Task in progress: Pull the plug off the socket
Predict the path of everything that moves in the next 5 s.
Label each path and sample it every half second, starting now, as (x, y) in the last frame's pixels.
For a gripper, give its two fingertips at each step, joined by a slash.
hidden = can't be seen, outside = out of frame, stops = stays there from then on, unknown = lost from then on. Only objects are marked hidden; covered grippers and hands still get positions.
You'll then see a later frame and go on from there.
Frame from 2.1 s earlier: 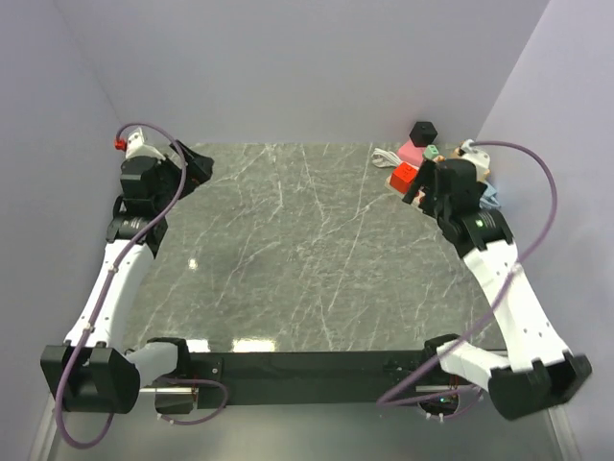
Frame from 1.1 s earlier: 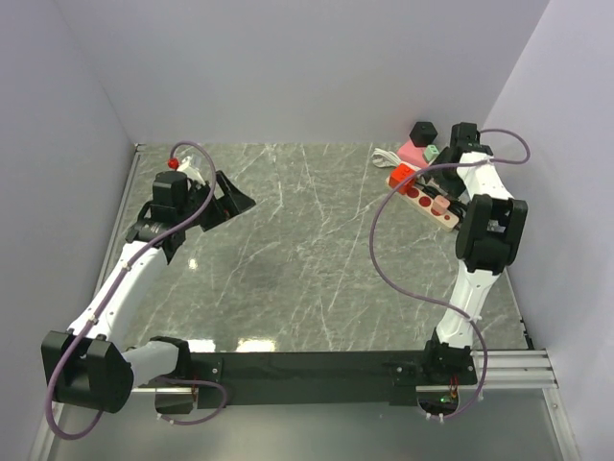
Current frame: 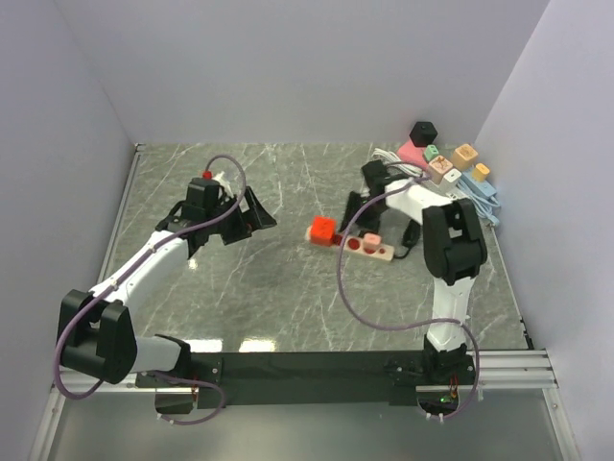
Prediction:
beige power strip with red sockets: (349, 244) (337, 254) (335, 256) (335, 256) (336, 257) (341, 259) (349, 256) (360, 247) (342, 253) stops
red cube adapter: (322, 230) (310, 242) (307, 244) (307, 244) (308, 245) (313, 246) (321, 243) hidden (315, 238) hidden hidden
small pink plug: (371, 242) (359, 250) (357, 252) (357, 252) (358, 252) (363, 254) (371, 253) (379, 248) (362, 254) stops
robot's left gripper: (251, 233)/(275, 221) (257, 237)/(282, 226) (294, 224)/(321, 221) (328, 241)/(328, 241) (331, 242)/(331, 242) (341, 256)/(341, 256) (348, 257)/(348, 257) (356, 247)/(356, 247) (339, 256)/(339, 256) (358, 246)/(358, 246) (352, 246)/(352, 246)
robot's right gripper: (340, 232)/(357, 240) (342, 201)/(366, 208) (360, 239)/(387, 243) (348, 240)/(375, 244) (349, 247)/(364, 249) (355, 249)/(370, 251) (365, 248)/(380, 250) (370, 244)/(385, 248) (353, 248)/(367, 252) (355, 234)/(355, 234) (366, 239)/(387, 241)

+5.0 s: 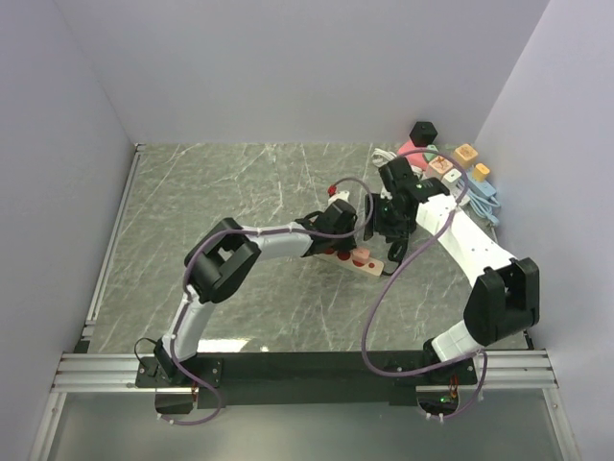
beige power strip with red sockets: (341, 255) (341, 255) (334, 260) (326, 266) stops
red cube adapter: hidden (314, 239) (321, 236) (330, 233) (331, 232) hidden (329, 231) hidden (327, 231) stops
small pink plug: (361, 255) (361, 255) (344, 264) (323, 275) (320, 276) (321, 276) (323, 277) (325, 273) (345, 254) (369, 227) (353, 220)
robot's left gripper: (354, 246)/(354, 246) (336, 233)/(336, 233) (320, 281)/(320, 281) (313, 258)/(313, 258) (301, 240)/(301, 240) (284, 247)/(284, 247) (301, 253)/(301, 253) (327, 270)/(327, 270) (335, 270)/(335, 270) (321, 250)/(321, 250) (308, 262)/(312, 261)
robot's right gripper: (365, 238)/(386, 240) (377, 246)/(377, 246) (371, 260)/(371, 260) (333, 293)/(333, 293) (333, 257)/(353, 262) (309, 275)/(332, 277) (320, 284)/(330, 283) (323, 284)/(333, 283) (333, 250)/(344, 250) (361, 229)/(370, 233) (344, 211)/(363, 225)

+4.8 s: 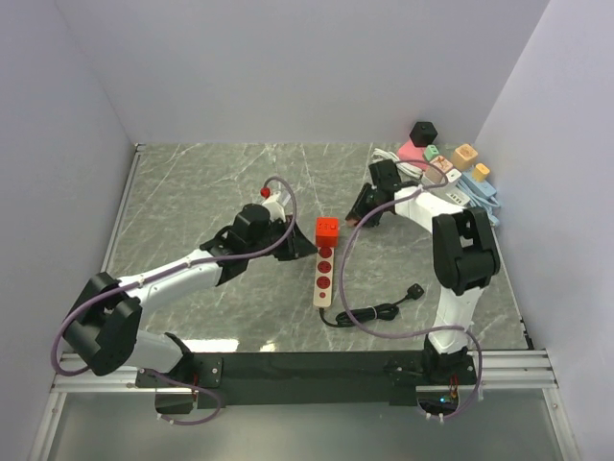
beige power strip with red sockets: (324, 266) (324, 266) (324, 266) (324, 266) (324, 266) (328, 262) (333, 255) (324, 259) (320, 259) stops
red cube adapter: (327, 231) (327, 231) (327, 231) (327, 231) (327, 231) (333, 227) (342, 219) (329, 226) (324, 220) (342, 216) (369, 228)
robot's left gripper: (314, 250)/(317, 250) (306, 261)/(308, 261) (292, 261)/(298, 259) (290, 267)/(301, 264) (330, 259)/(330, 259) (334, 270)/(334, 270) (343, 258)/(343, 258) (339, 262)/(339, 262) (331, 264)/(331, 264) (323, 260)/(323, 260) (318, 239)/(318, 239)
robot's right gripper: (347, 219)/(355, 224) (350, 201)/(375, 213) (315, 217)/(345, 218) (317, 240)/(336, 240) (315, 240)/(335, 240) (314, 239)/(334, 240) (334, 222)/(355, 227) (316, 231)/(336, 233) (308, 233)/(327, 233) (320, 216)/(342, 218) (351, 231)/(369, 240)

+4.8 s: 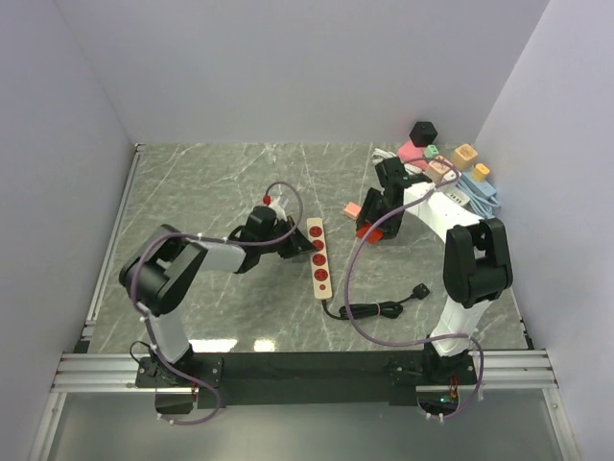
beige power strip with red sockets: (319, 258) (319, 258) (318, 258) (293, 244) (186, 186) (181, 164) stops
red cube adapter: (371, 230) (363, 225) (357, 220) (355, 216) (355, 216) (355, 216) (355, 216) (355, 216) (345, 233) (333, 253) (332, 254)
small pink plug: (353, 210) (353, 210) (353, 208) (355, 204) (355, 204) (355, 204) (355, 204) (353, 204) (311, 218) (272, 234) (271, 234)
robot's left gripper: (316, 248)/(316, 248) (311, 258)/(326, 256) (304, 267)/(329, 266) (295, 257)/(308, 256) (189, 196)/(198, 187) (192, 171)/(193, 159) (198, 184)/(205, 159) (211, 221)/(226, 203) (230, 249)/(248, 236) (246, 252)/(265, 243) (255, 227)/(279, 224)
robot's right gripper: (358, 229)/(377, 238) (346, 223)/(362, 233) (350, 223)/(375, 239) (361, 214)/(387, 229) (357, 218)/(382, 232) (359, 218)/(387, 230) (355, 179)/(378, 190) (366, 196)/(369, 197) (319, 223)/(322, 224) (309, 248)/(311, 249) (337, 224)/(354, 228)

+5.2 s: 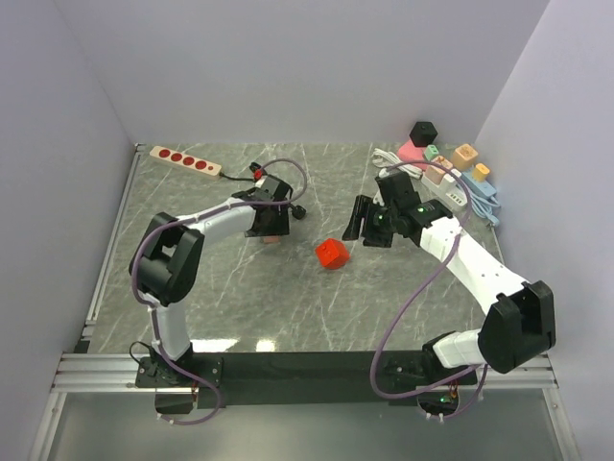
red cube adapter: (332, 254) (332, 254) (327, 256) (309, 266) (245, 299) (230, 307) (227, 309) (217, 300) (205, 292) stops
small pink plug: (271, 234) (230, 239) (205, 247) (199, 257) (199, 257) hidden (199, 257) hidden hidden (195, 254) (195, 254)
robot's left gripper: (257, 234)/(280, 232) (247, 236)/(262, 235) (188, 257)/(210, 247) (176, 244)/(207, 227) (188, 249)/(216, 233) (215, 276)/(248, 268) (255, 309)/(274, 309) (235, 311)/(245, 308) (207, 269)/(210, 269) (214, 215)/(229, 209) (236, 242)/(250, 236)
robot's right gripper: (343, 237)/(363, 242) (342, 245)/(363, 250) (340, 244)/(360, 256) (329, 246)/(344, 261) (231, 266)/(247, 276) (318, 222)/(338, 237) (332, 251)/(354, 263) (357, 245)/(378, 259) (396, 229)/(414, 247) (442, 181)/(458, 205) (454, 156)/(469, 178)

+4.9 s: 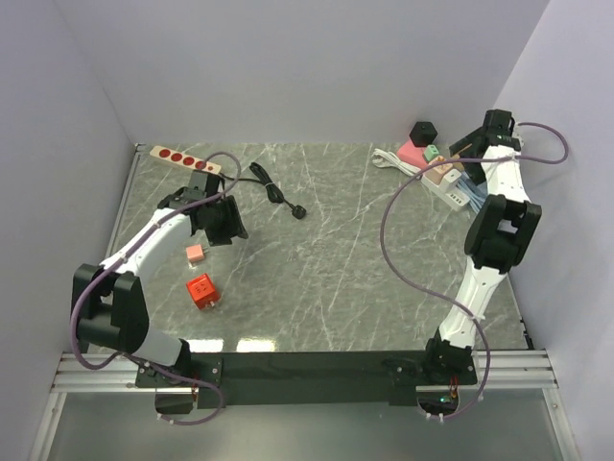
white power strip: (446, 190) (408, 207) (364, 226) (304, 250) (295, 263) (308, 265) (310, 265) (317, 273) stops
peach patterned cube adapter: (439, 169) (400, 186) (358, 204) (311, 227) (302, 238) (311, 238) (312, 239) (322, 245) (329, 249) stops
white charger plug: (451, 180) (411, 196) (366, 214) (304, 238) (295, 253) (309, 255) (311, 256) (320, 263) (325, 265) (326, 262) (330, 262)
robot's left gripper: (232, 241)/(247, 235) (243, 251)/(256, 246) (241, 257)/(254, 252) (246, 256)/(258, 251) (280, 261)/(290, 260) (265, 249)/(278, 245) (275, 257)/(288, 254) (296, 262)/(305, 260) (296, 287)/(315, 284) (308, 278)/(324, 277) (315, 277)/(323, 276)
robot's right gripper: (454, 157)/(469, 179) (438, 163)/(450, 182) (346, 219)/(364, 233) (326, 251)/(348, 263) (323, 229)/(346, 240) (305, 224)/(332, 229) (302, 236)/(323, 238) (306, 242)/(327, 243) (321, 239)/(339, 247) (318, 240)/(334, 249) (319, 244)/(338, 252)

